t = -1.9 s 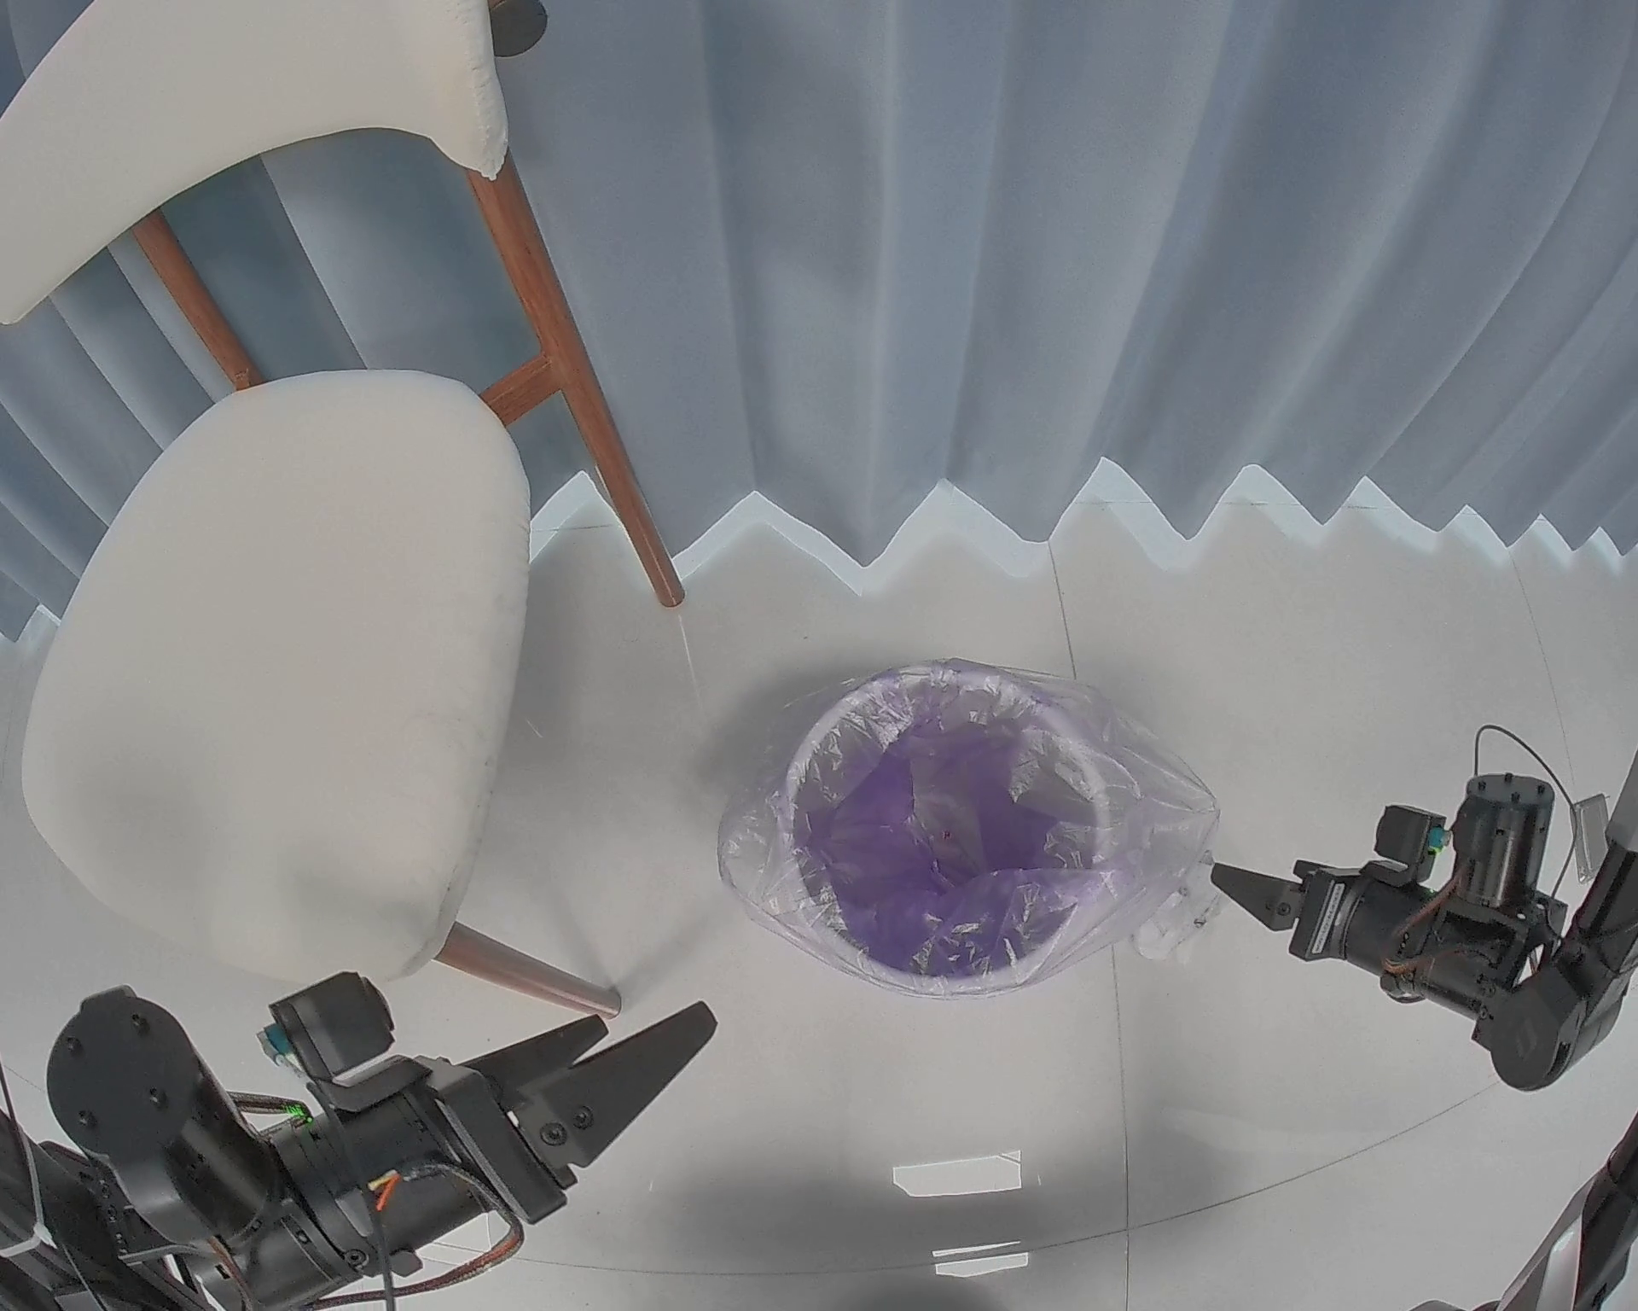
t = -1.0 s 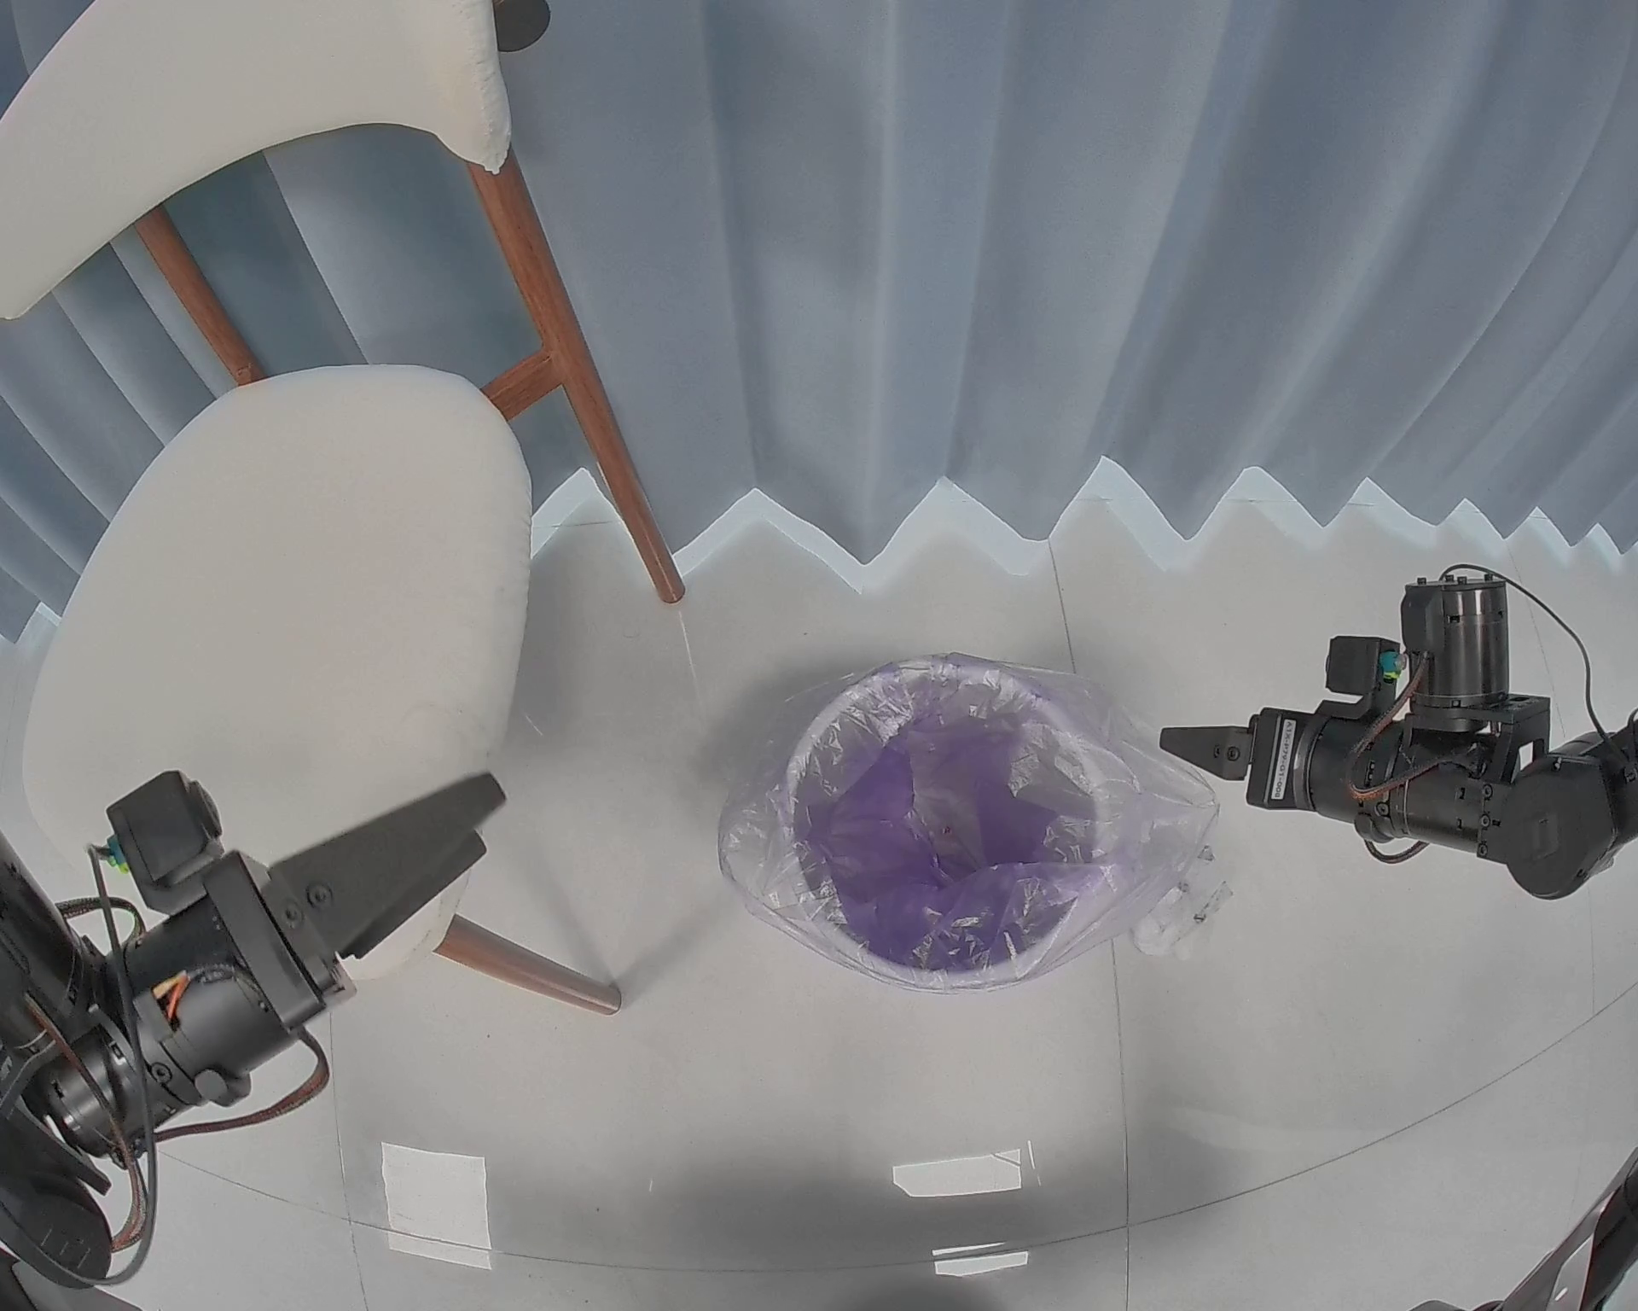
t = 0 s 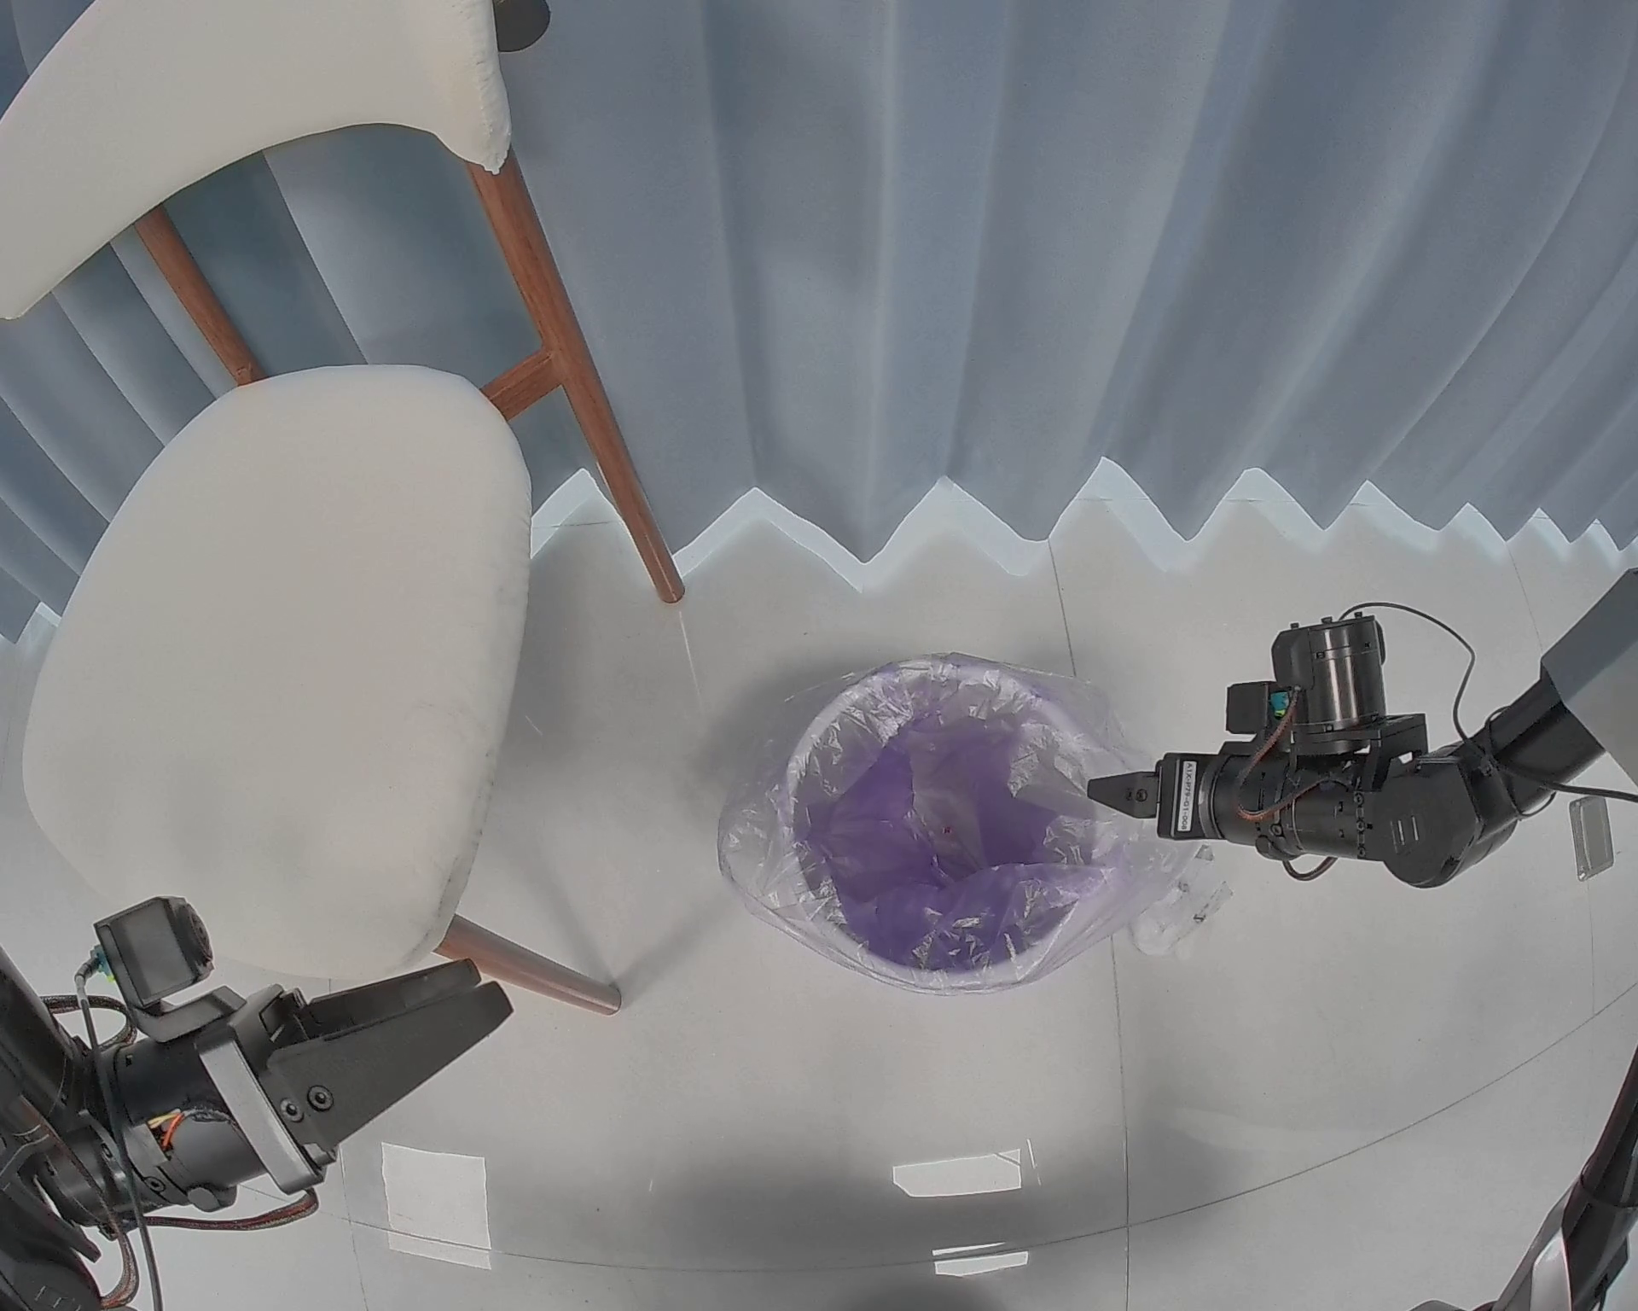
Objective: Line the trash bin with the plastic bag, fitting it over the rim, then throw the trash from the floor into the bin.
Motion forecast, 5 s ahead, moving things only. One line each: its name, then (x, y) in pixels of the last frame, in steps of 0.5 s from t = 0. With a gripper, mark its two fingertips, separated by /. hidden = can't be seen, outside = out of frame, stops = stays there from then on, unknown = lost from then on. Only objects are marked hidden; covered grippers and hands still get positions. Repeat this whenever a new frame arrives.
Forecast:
white trash bin: (944, 822) (944, 822) (948, 826) (983, 841) (1076, 831) (1120, 800) (1144, 774) (1137, 758) (1130, 741) (1125, 719) (1128, 716)
purple plastic bag: (952, 824) (934, 824) (935, 829) (970, 843) (1059, 831) (1096, 798) (1116, 773) (1110, 759) (1104, 745) (1091, 722) (1090, 717)
robot's left gripper: (468, 967)/(492, 1004) (472, 971)/(498, 1005) (457, 956)/(487, 991) (439, 956)/(493, 1019) (478, 949)/(552, 994) (739, 879)/(879, 905) (794, 899)/(942, 916) (839, 850)/(913, 846) (856, 865)/(863, 864) (796, 793)/(802, 792) (751, 747)/(819, 730)
robot's right gripper: (1097, 793)/(1195, 793) (1045, 819)/(1143, 815) (1030, 819)/(1082, 817) (1092, 827)/(1106, 827) (1236, 811)/(1249, 815) (1292, 808)/(1303, 814) (1298, 798)/(1310, 804) (1297, 796)/(1309, 802) (1284, 764)/(1295, 772) stops

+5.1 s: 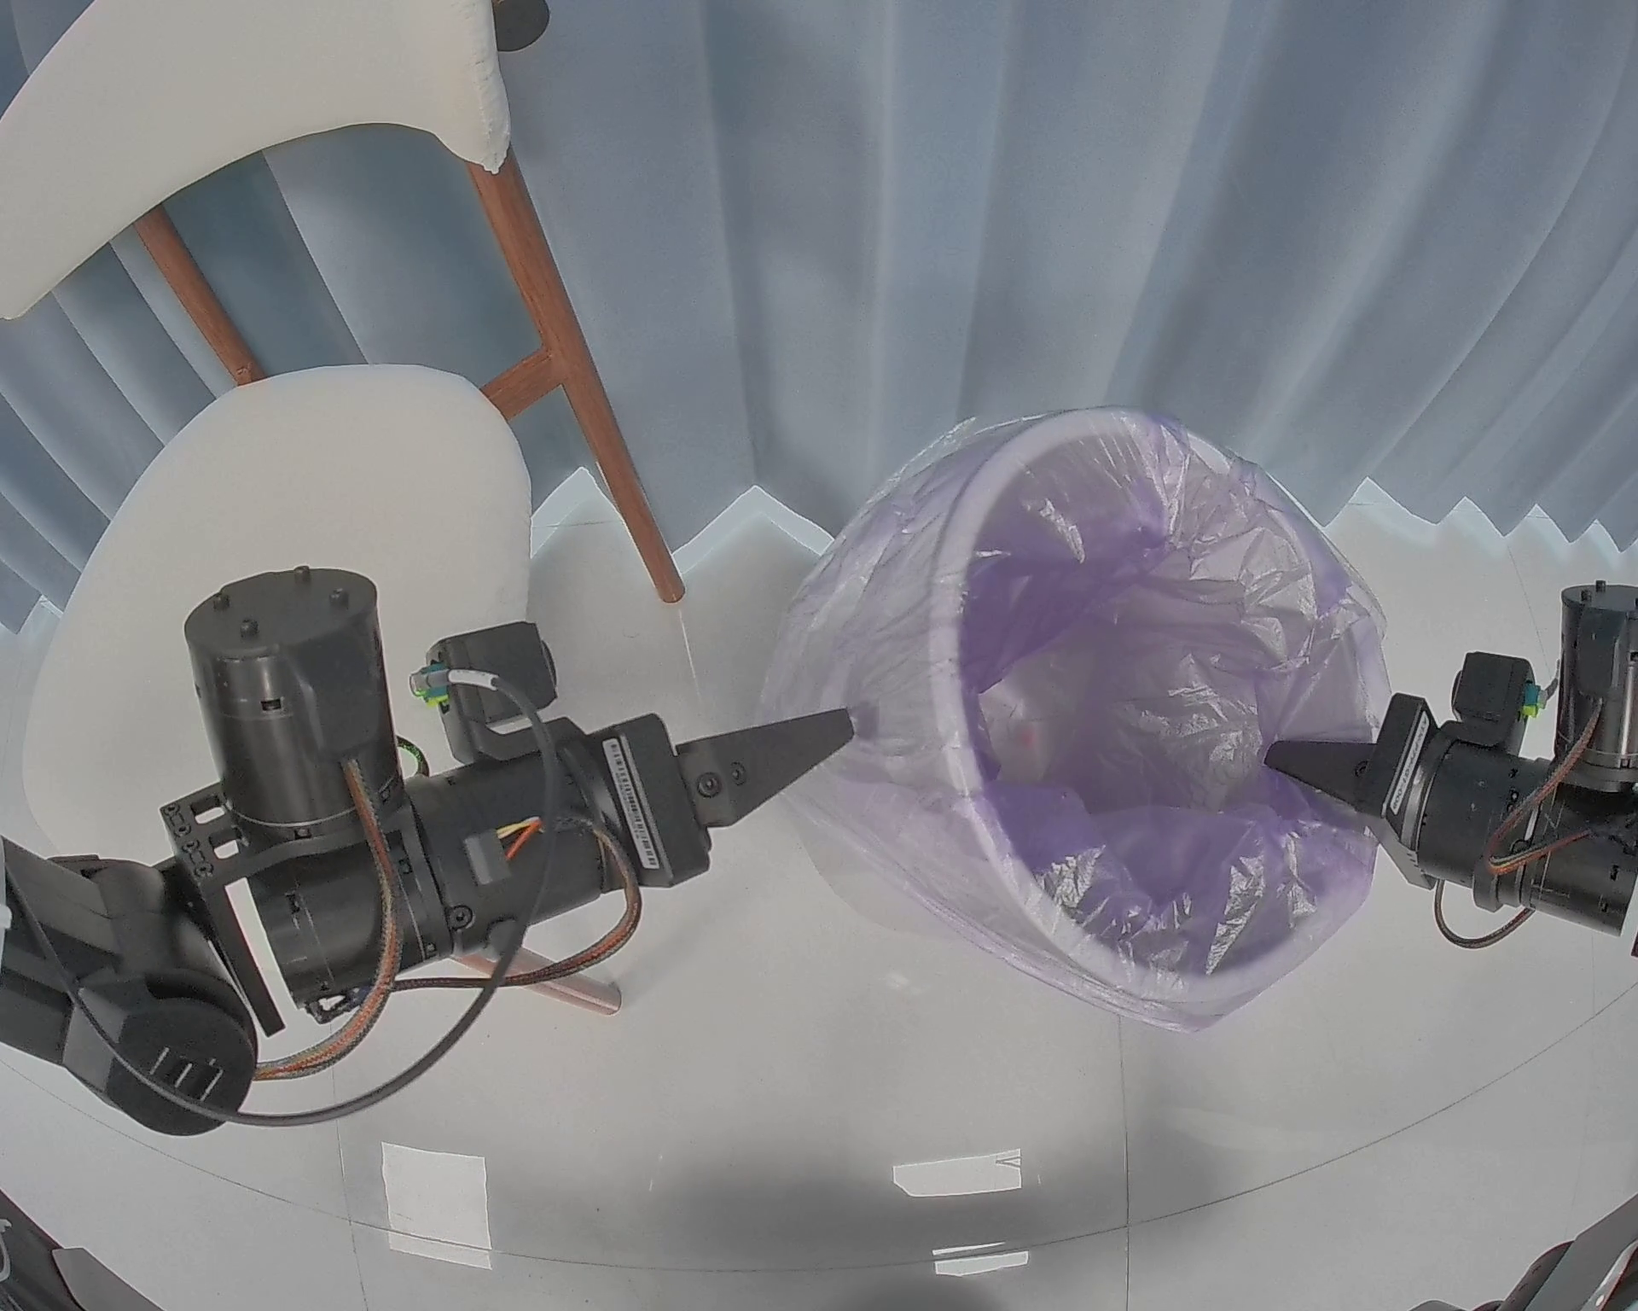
white trash bin: (1129, 717) (1111, 782) (1092, 847) (1068, 895) (1052, 915) (1045, 915) (1047, 968) (1042, 1037) (1029, 1024) (1016, 1018) (1002, 1034)
purple plastic bag: (1090, 717) (1085, 779) (1080, 841) (1063, 887) (1048, 907) (1043, 906) (1047, 957) (1050, 1025) (1045, 1013) (1036, 1007) (1016, 1021)
robot's left gripper: (725, 754)/(841, 726) (669, 788)/(807, 790) (792, 908)/(954, 972) (772, 888)/(941, 925) (791, 943)/(962, 985) (826, 975)/(912, 993) (856, 998)/(882, 1004) (835, 985)/(857, 990) (798, 975)/(821, 979) (794, 966)/(817, 970) (766, 985)/(789, 991)
robot's right gripper: (1275, 761)/(1285, 772) (1281, 829)/(1294, 829) (1250, 810)/(1265, 808) (1218, 830)/(1234, 825) (1196, 848)/(1212, 841) (1185, 839)/(1202, 832) (1143, 861)/(1223, 828) (1168, 877)/(1291, 825) (1205, 882)/(1305, 839) (1222, 867)/(1278, 842) (1259, 766)/(1305, 771)

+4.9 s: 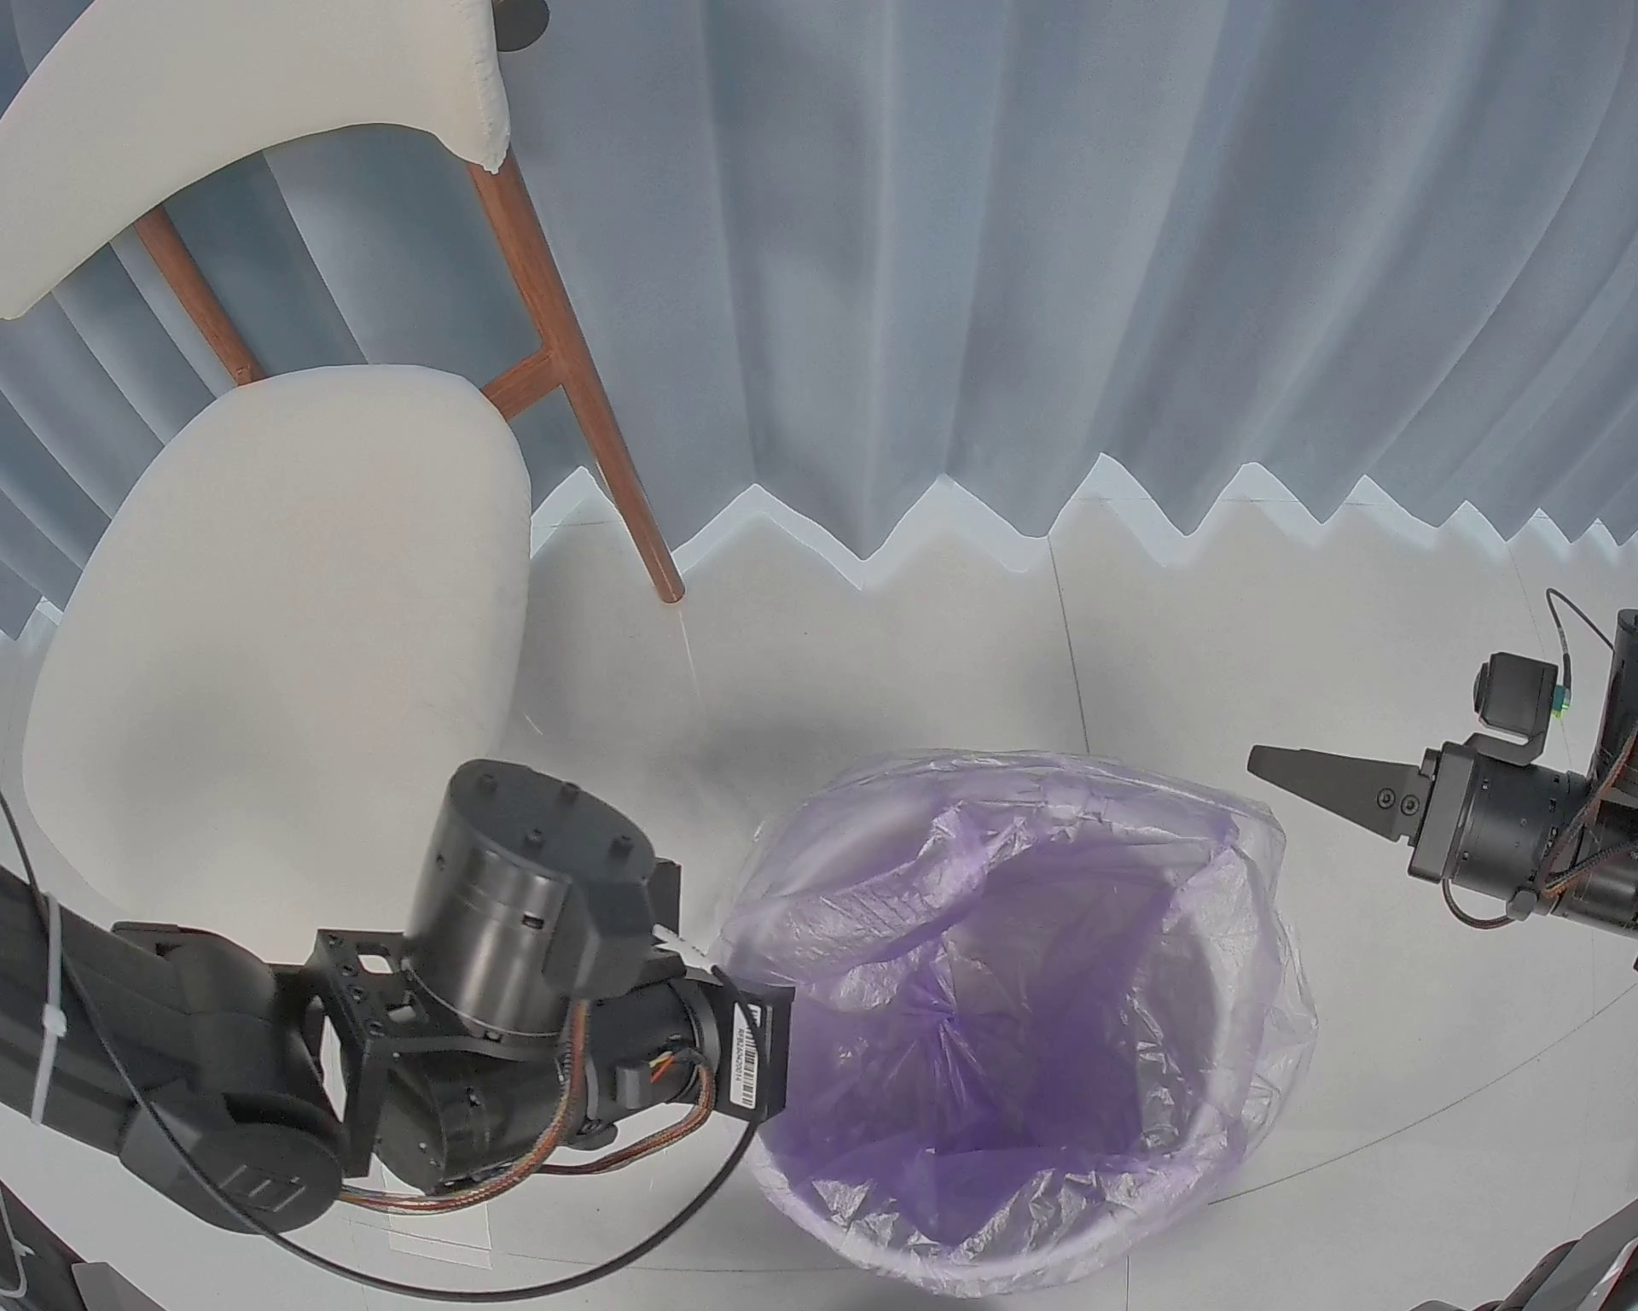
white trash bin: (1003, 1032) (999, 1040) (990, 1034) (984, 1034) (984, 1024) (1003, 1005) (1010, 999) (976, 992) (990, 857) (990, 834) (987, 832)
purple plastic bag: (1016, 1019) (1014, 1028) (1007, 1023) (1002, 1024) (999, 1014) (1007, 994) (1005, 987) (975, 982) (988, 851) (989, 830) (987, 831)
robot's left gripper: (765, 982)/(788, 987) (753, 976)/(776, 982) (751, 965)/(774, 971) (741, 965)/(764, 970) (744, 963)/(767, 968) (755, 933)/(779, 938) (771, 919)/(795, 923) (731, 910)/(754, 915) (735, 775)/(757, 773) (758, 771)/(780, 769) (753, 769)/(775, 767)
robot's right gripper: (1260, 767)/(1304, 771) (1258, 779)/(1282, 784) (1260, 788)/(1263, 789) (1250, 828)/(1296, 831) (1227, 841)/(1276, 841) (1202, 822)/(1206, 821) (1193, 799)/(1197, 800) (1227, 810)/(1293, 839) (1264, 926)/(1326, 946) (1277, 900)/(1332, 918) (1297, 922)/(1348, 936)

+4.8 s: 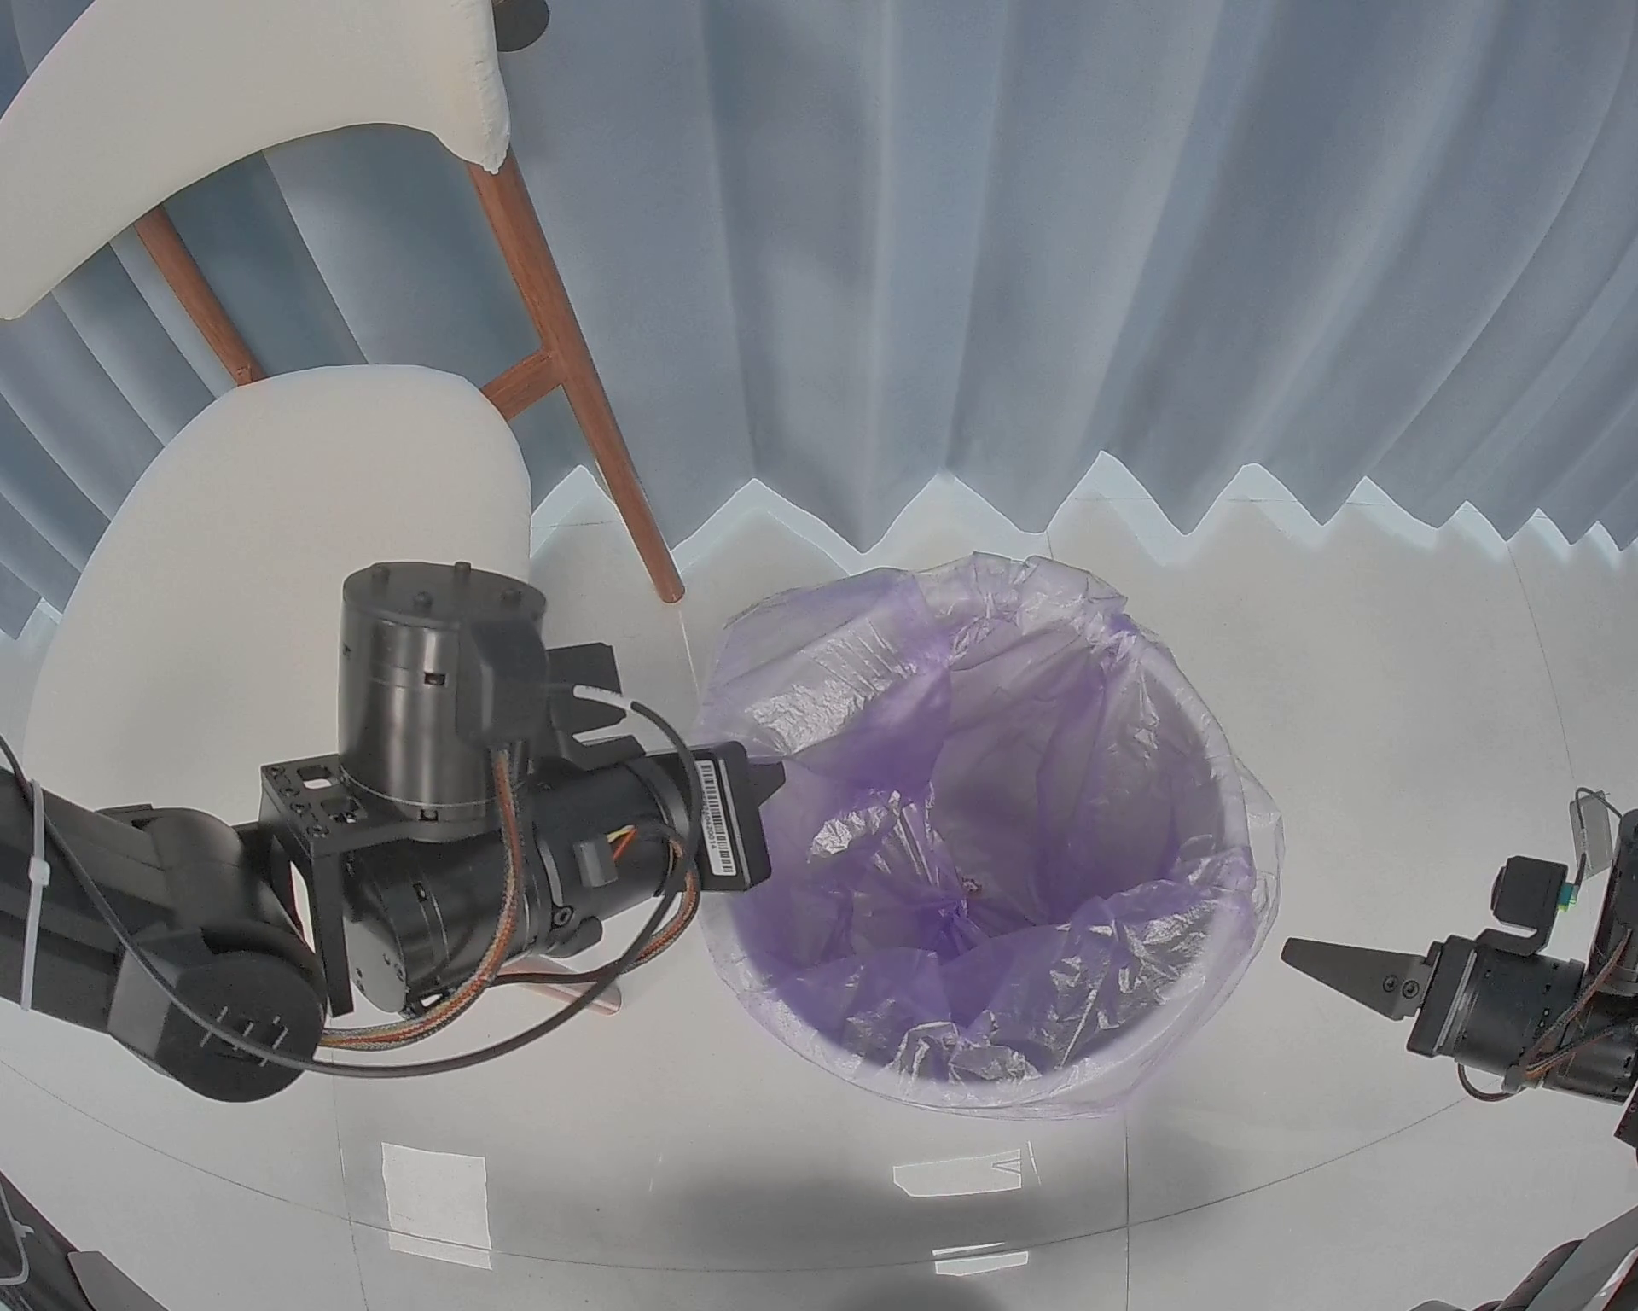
white trash bin: (988, 837) (985, 824) (985, 813) (994, 789) (1001, 768) (997, 787) (994, 814) (1002, 827) (1016, 830) (1031, 834) (991, 848)
purple plastic bag: (988, 835) (986, 825) (985, 814) (991, 792) (996, 776) (991, 793) (985, 817) (992, 829) (1006, 833) (1021, 837) (985, 848)
robot's left gripper: (755, 772)/(777, 769) (757, 753)/(779, 751) (760, 748)/(782, 745) (769, 709)/(791, 705) (771, 697)/(793, 692) (769, 721)/(790, 718) (794, 735)/(814, 733) (863, 737)/(882, 737) (880, 766)/(898, 767) (876, 782)/(894, 782) (835, 778)/(965, 774)
robot's right gripper: (1292, 955)/(1347, 964) (1273, 883)/(1329, 903) (1221, 909)/(1261, 917) (1216, 886)/(1220, 887) (1196, 907)/(1228, 909) (1307, 906)/(1369, 918) (1396, 896)/(1445, 911) (1431, 855)/(1476, 875) stops

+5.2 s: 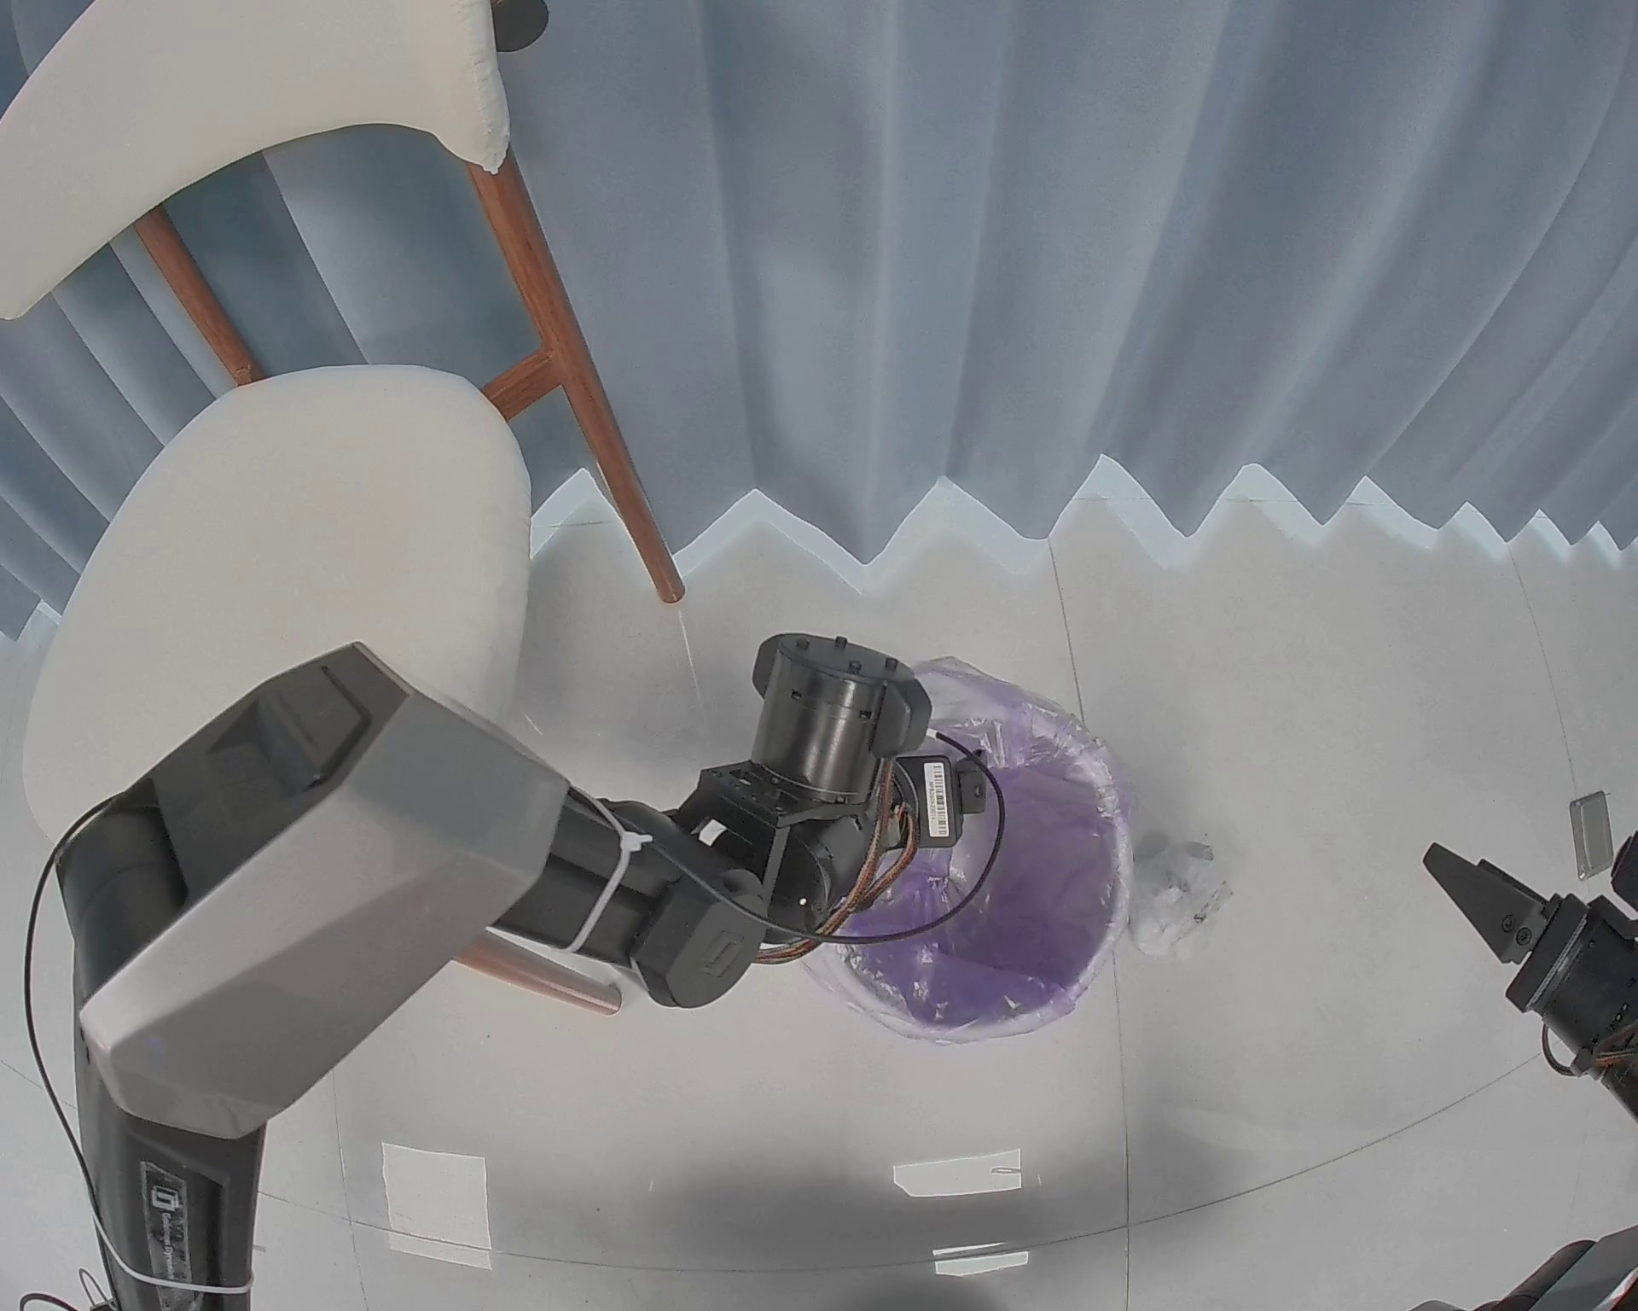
white trash bin: (970, 855) (944, 809) stops
purple plastic bag: (965, 853) (939, 809) stops
crumpled white paper: (1175, 899) (1175, 899) (1175, 899) (1175, 899) (1174, 899) (1174, 873) (1186, 744) (1198, 615) (1116, 658) (1010, 744) (937, 805)
robot's left gripper: (834, 764)/(974, 757) (768, 673)/(930, 656) (626, 606)/(802, 577) (235, 686)/(355, 641) (107, 1014)/(206, 1009) (81, 1097)/(206, 1165) (65, 1101)/(188, 1162) (70, 1102)/(190, 1162) (52, 1087)/(170, 1145) stops
robot's right gripper: (1434, 861)/(1480, 878) (1390, 930)/(1453, 938) (1319, 904)/(1401, 906) (1220, 878)/(1302, 873) (1161, 882)/(1239, 873) (1188, 882)/(1200, 882) (1231, 828)/(1237, 828) (1270, 614)/(1278, 613) (1225, 612)/(1232, 610) (1052, 781)/(1060, 777) (986, 790)/(1005, 782)

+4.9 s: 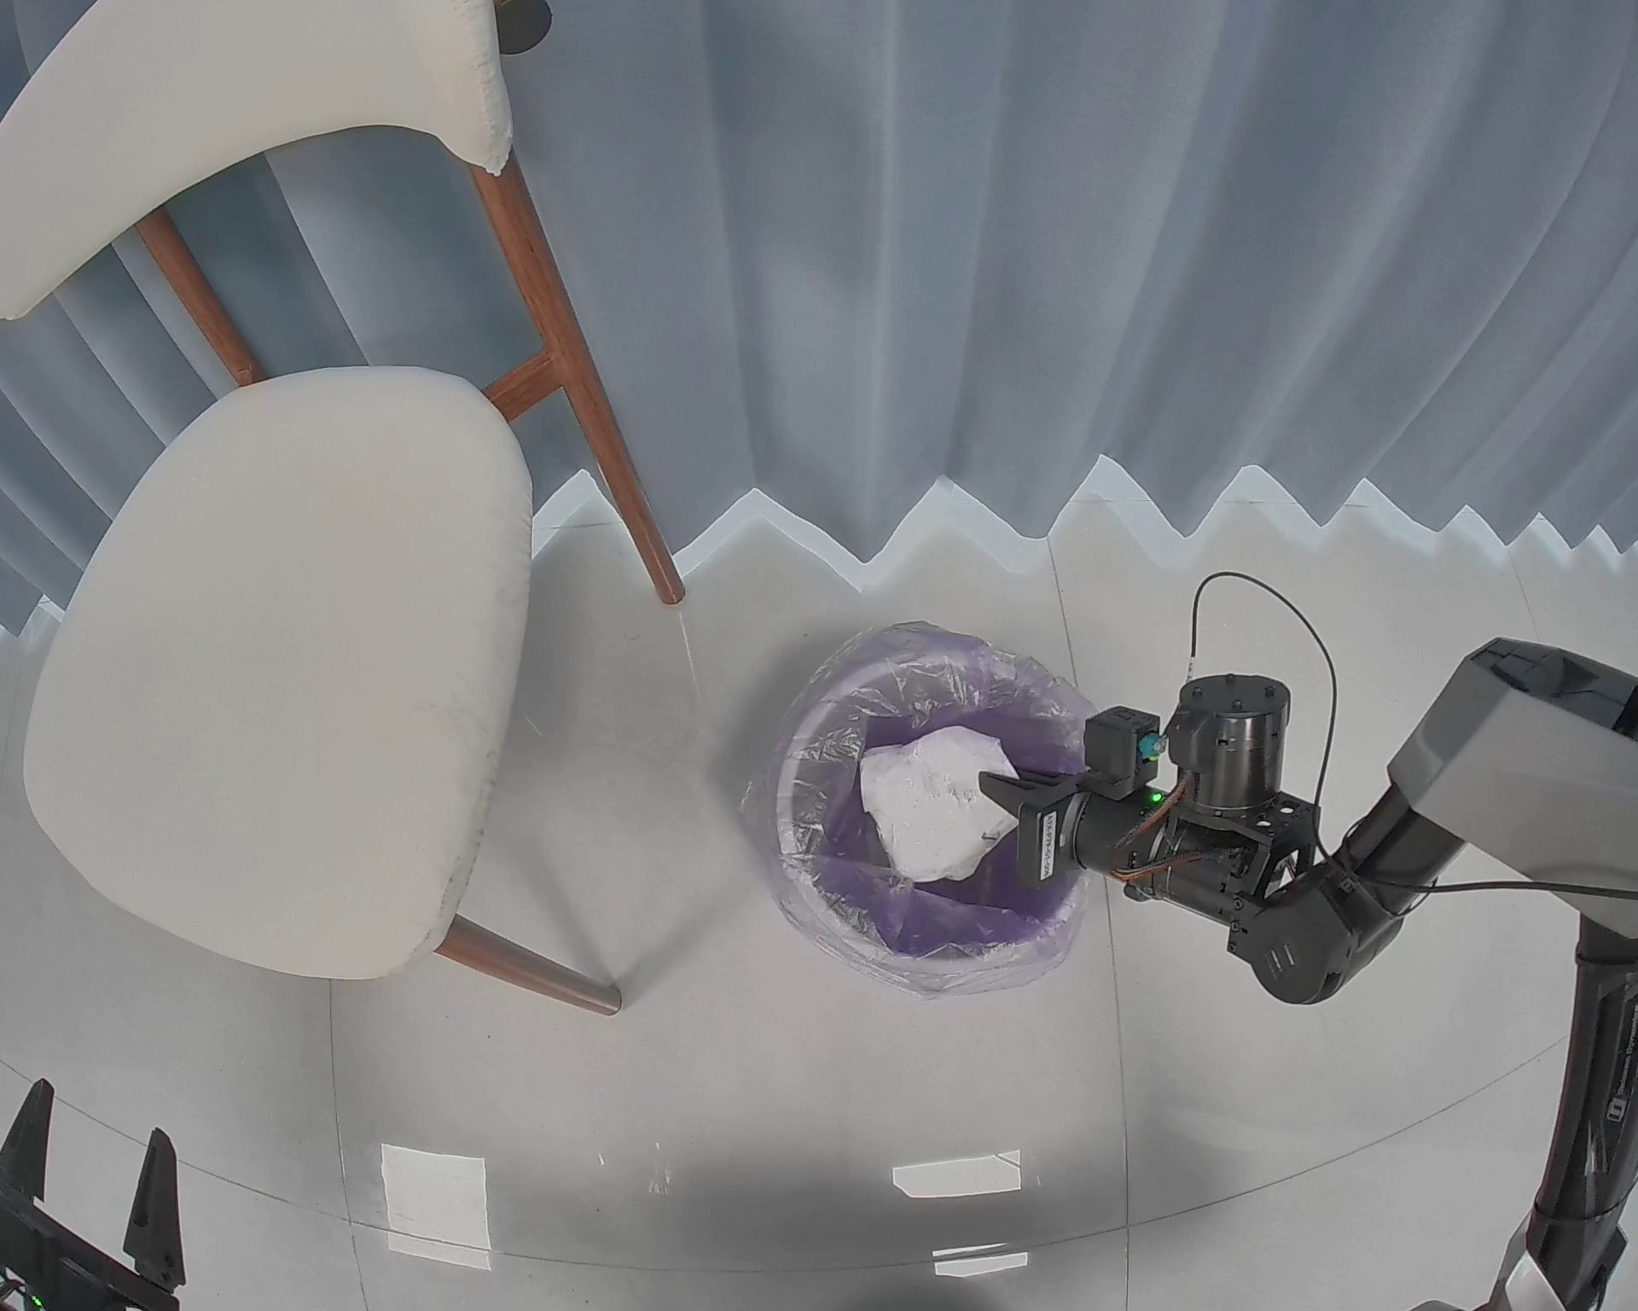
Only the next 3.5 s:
robot's left gripper: (49, 1085)/(162, 1137) (45, 1084)/(157, 1133) (45, 1087)/(150, 1127) (67, 1096)/(181, 1152) (84, 1105)/(204, 1171) stops
robot's right gripper: (989, 783)/(997, 780) (994, 728)/(1094, 691) (1304, 558)/(1391, 549) (1560, 836)/(1627, 791) (1537, 1093)/(1625, 1039) stops

